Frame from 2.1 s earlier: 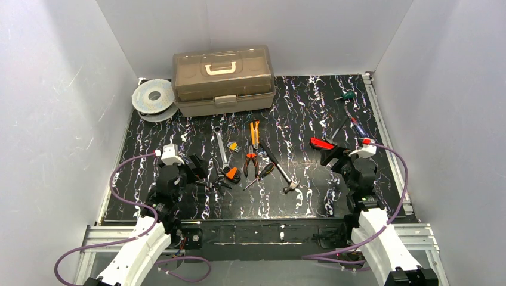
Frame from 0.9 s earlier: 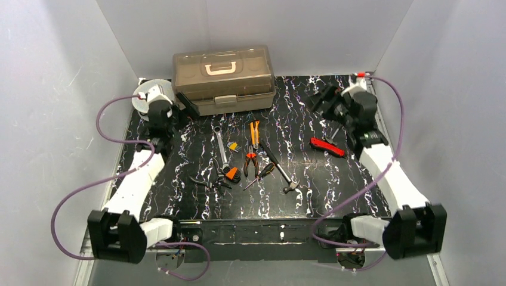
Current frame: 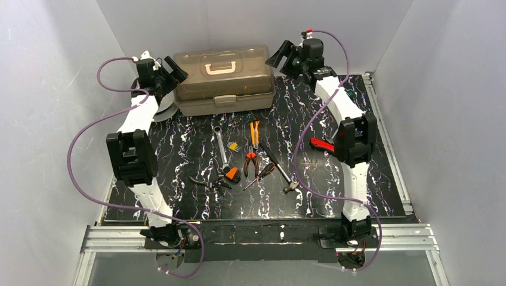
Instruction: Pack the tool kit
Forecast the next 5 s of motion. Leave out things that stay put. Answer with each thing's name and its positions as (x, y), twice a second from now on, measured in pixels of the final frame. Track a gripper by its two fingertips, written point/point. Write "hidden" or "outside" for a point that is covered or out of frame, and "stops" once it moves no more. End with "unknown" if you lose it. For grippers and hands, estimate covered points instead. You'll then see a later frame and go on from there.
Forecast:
tan toolbox with translucent lid: (224, 81) (224, 81) (236, 86) (239, 96) (230, 98) (230, 98) (230, 98) (231, 102) (232, 106) (231, 109) (227, 108)
silver wrench: (221, 149) (221, 149) (221, 149) (228, 162) (228, 162) (228, 162) (228, 162) (230, 166) (233, 171) (235, 176) (236, 179)
orange-handled pliers: (255, 137) (255, 137) (255, 137) (256, 140) (257, 141) (257, 141) (257, 141) (259, 141) (262, 143) (264, 143) (266, 143)
small yellow hex key set: (234, 147) (234, 147) (234, 147) (234, 147) (234, 147) (234, 147) (234, 147) (236, 148) (241, 149) (246, 150) (251, 150)
robot's left gripper: (172, 85)/(187, 74) (175, 83)/(184, 74) (188, 92)/(197, 85) (196, 106)/(210, 99) (167, 86)/(185, 77) (168, 73)/(185, 65) (181, 70)/(195, 62) (181, 84)/(193, 73) (180, 97)/(194, 87) (181, 105)/(195, 95) (184, 115)/(199, 105)
robot's right gripper: (267, 60)/(280, 69) (262, 68)/(274, 76) (276, 67)/(286, 74) (279, 73)/(289, 79) (278, 77)/(291, 84) (294, 104)/(305, 113) (280, 110)/(292, 116) (273, 115)/(284, 121) (277, 113)/(289, 118) (268, 116)/(278, 122) (247, 109)/(258, 115)

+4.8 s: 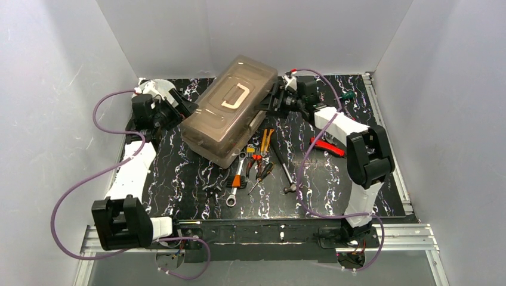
robot's left gripper: (183, 115)/(198, 105) (181, 110)/(198, 101) (182, 87)/(199, 77) (201, 97)/(215, 87) (201, 96)/(215, 87) (202, 96)/(215, 87) (202, 96)/(216, 87) stops
robot's right gripper: (255, 107)/(265, 113) (260, 108)/(269, 116) (260, 102)/(264, 113) (253, 100)/(256, 111) (253, 101)/(254, 109) (254, 104)/(255, 112) (255, 104)/(261, 112) (252, 107)/(254, 118) (253, 104)/(253, 113) (253, 107)/(254, 115) (255, 108)/(259, 117)

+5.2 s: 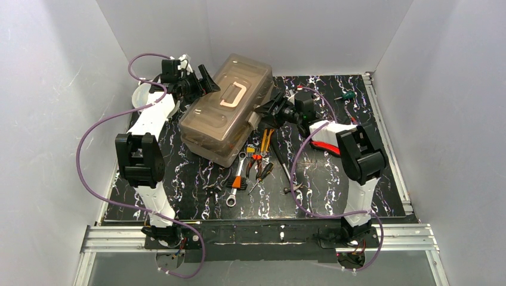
robot's left gripper: (205, 97)/(220, 89) (204, 97)/(220, 91) (204, 98)/(220, 91) (203, 98)/(219, 92) (202, 99)/(219, 92) (209, 83)/(228, 81) (236, 95)/(252, 97) (240, 92)/(255, 94) (238, 89)/(241, 86) stops
robot's right gripper: (256, 109)/(261, 118) (261, 103)/(266, 113) (255, 111)/(261, 123) (254, 107)/(257, 117) (263, 109)/(266, 120) (276, 110)/(281, 120) (275, 109)/(283, 117) (275, 107)/(283, 114) (275, 105)/(281, 113) (263, 94)/(263, 94) (247, 92)/(247, 92)

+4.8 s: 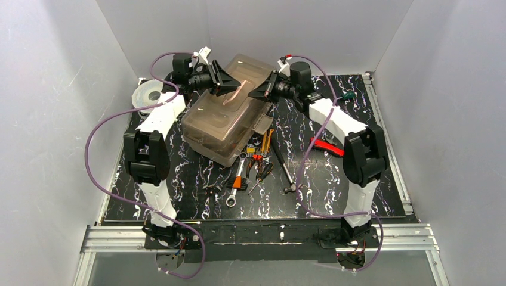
red and black pliers: (255, 164) (255, 164) (255, 164) (255, 164) (257, 164) (261, 164) (265, 165) stops
small yellow hex key set: (251, 150) (251, 150) (251, 150) (251, 150) (252, 150) (257, 150) stops
black and yellow screwdriver: (262, 177) (262, 177) (262, 177) (262, 177) (262, 177) (265, 179) (270, 185) (272, 189) stops
robot's left gripper: (239, 87)/(241, 84) (232, 87)/(238, 82) (222, 87)/(234, 86) (227, 94)/(233, 94) (230, 93)/(231, 93) (234, 92)/(235, 92) (222, 87)/(222, 86) (216, 85)/(217, 84) (206, 87)/(213, 79) (192, 83)/(205, 77) (210, 86)/(229, 92)
robot's right gripper: (250, 93)/(250, 93) (238, 87)/(238, 87) (235, 85)/(235, 85) (237, 87)/(237, 87) (265, 92)/(266, 93) (274, 106)/(282, 113) (269, 103)/(276, 111) (256, 100)/(262, 108) (246, 97)/(251, 104) (243, 91)/(246, 97) (232, 86)/(236, 92)

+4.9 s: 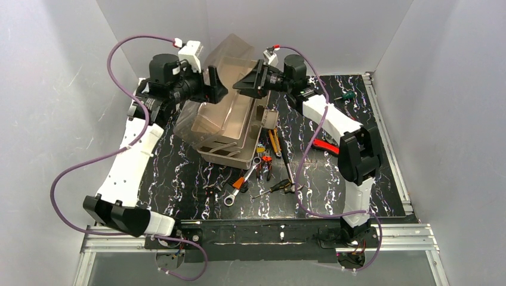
tan toolbox with translucent lid: (226, 104) (226, 103) (225, 103) (222, 102) (218, 102) (214, 105) (222, 103) (230, 103) (234, 102) stops
black-handled claw hammer: (288, 165) (288, 165) (288, 165) (288, 165) (288, 165) (289, 165) (293, 165) (295, 165) stops
orange-handled pliers: (274, 143) (274, 143) (274, 143) (274, 143) (274, 143) (276, 143) (283, 144) (289, 144) (293, 144) stops
small yellow hex key set: (261, 150) (261, 150) (261, 150) (261, 150) (261, 150) (265, 151) (270, 152) (274, 153) stops
robot's left gripper: (208, 85)/(226, 89) (219, 90)/(238, 104) (212, 90)/(224, 103) (206, 90)/(206, 90) (195, 89)/(195, 89) (169, 101)/(170, 101) (170, 109)/(170, 109) (179, 116)/(180, 116) (185, 124)/(186, 124) (187, 124)/(188, 124) (189, 127)/(194, 124)
robot's right gripper: (233, 86)/(237, 91) (228, 82)/(232, 88) (226, 80)/(229, 86) (235, 78)/(239, 87) (262, 94)/(274, 101) (253, 134)/(268, 137) (274, 131)/(275, 131) (287, 131)/(287, 131) (290, 127)/(290, 127) (290, 125)/(290, 125) (292, 131)/(292, 132)

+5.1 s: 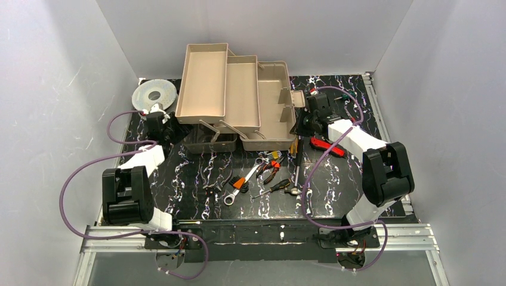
black-handled claw hammer: (298, 166) (298, 166) (298, 166) (298, 166) (298, 166) (298, 166) (302, 167) (305, 168) (308, 160) (302, 152) (282, 126)
robot's left gripper: (186, 131)/(192, 127) (166, 132)/(175, 119) (161, 140)/(176, 126) (189, 132)/(210, 129) (200, 135)/(221, 143) (200, 141)/(220, 152) stops
robot's right gripper: (291, 132)/(291, 132) (287, 133)/(288, 134) (284, 125)/(295, 128) (303, 143)/(320, 148) (306, 151)/(321, 157) (297, 149)/(310, 154) (297, 152)/(307, 154) (305, 156)/(308, 156) (312, 142)/(316, 143) (306, 135)/(310, 135) (286, 104)/(290, 104)

